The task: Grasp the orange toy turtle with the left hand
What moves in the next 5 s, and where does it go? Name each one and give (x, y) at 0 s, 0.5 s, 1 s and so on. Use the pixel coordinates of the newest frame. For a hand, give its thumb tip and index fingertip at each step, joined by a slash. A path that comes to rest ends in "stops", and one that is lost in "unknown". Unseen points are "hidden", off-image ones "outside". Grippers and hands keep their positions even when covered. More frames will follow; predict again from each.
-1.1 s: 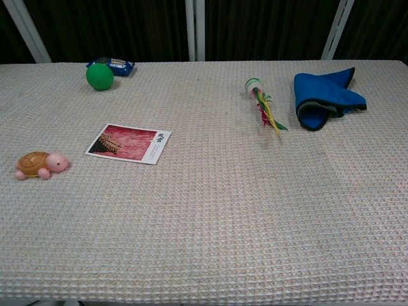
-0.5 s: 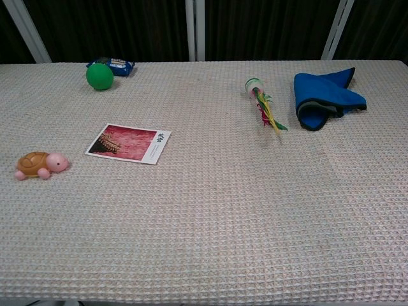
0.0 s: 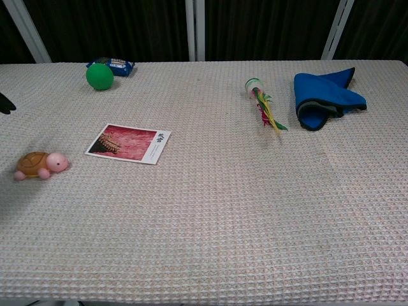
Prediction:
orange toy turtle: (41, 165) (41, 165) (42, 165) (45, 162) (45, 158) (45, 159) (46, 159) (45, 160) (44, 162) (49, 160) (52, 158)
left hand: (0, 153)/(10, 113) (18, 167)/(28, 134) (23, 171)/(28, 145) (29, 166)/(26, 155) (27, 162)/(29, 147) (16, 160)/(28, 136) (27, 164)/(36, 143) (32, 166)/(37, 150) (33, 166)/(36, 151) (30, 167)/(43, 142) (38, 166)/(55, 139)

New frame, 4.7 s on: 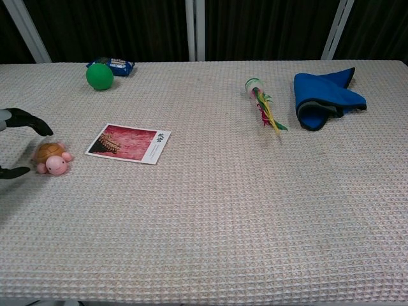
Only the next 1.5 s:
orange toy turtle: (52, 158) (52, 158) (49, 160) (43, 163)
left hand: (30, 169)/(47, 135) (44, 164)/(60, 141) (46, 165)/(54, 148) (41, 167)/(48, 152)

